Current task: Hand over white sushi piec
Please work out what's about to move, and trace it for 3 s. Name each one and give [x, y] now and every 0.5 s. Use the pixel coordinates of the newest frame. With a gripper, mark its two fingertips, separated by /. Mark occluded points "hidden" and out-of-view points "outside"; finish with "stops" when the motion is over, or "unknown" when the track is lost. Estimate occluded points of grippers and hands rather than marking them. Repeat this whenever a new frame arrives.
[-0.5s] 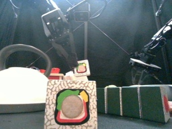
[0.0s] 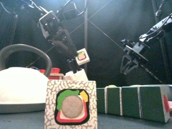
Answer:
white sushi piece: [82, 57] [81, 45] [81, 41] [82, 44] [83, 46] [83, 47] [83, 48]
left gripper: [77, 55]/[75, 60] [76, 44]/[75, 47] [76, 41]/[75, 44] [77, 44]/[76, 47] [78, 46]/[77, 49] [78, 47]/[77, 50] [78, 47]/[77, 50]
right gripper: [121, 72]/[126, 75] [106, 50]/[107, 55] [96, 40]/[97, 47] [90, 37]/[92, 46] [85, 39]/[89, 48] [82, 45]/[86, 50] [80, 48]/[84, 51]

